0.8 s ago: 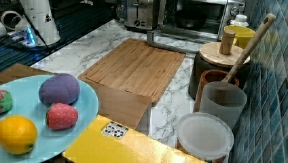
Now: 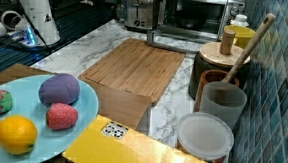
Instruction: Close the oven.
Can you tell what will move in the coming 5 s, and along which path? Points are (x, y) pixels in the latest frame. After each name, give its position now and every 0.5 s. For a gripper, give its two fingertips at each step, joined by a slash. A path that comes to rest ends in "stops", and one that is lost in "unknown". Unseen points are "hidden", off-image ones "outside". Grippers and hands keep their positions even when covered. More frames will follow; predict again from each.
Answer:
toaster oven door: (182, 41) (182, 41) (182, 41) (182, 41) (182, 41) (182, 41) (182, 41) (182, 41) (182, 41) (182, 41) (184, 34)
robot gripper: outside outside (173, 29)/(161, 27) (172, 38)/(159, 35) (172, 46)/(156, 43) (173, 51)/(155, 47) (176, 45)/(161, 41) (175, 43)/(162, 40) (173, 42)/(161, 40) (172, 41)/(160, 40) (175, 31)/(166, 31)

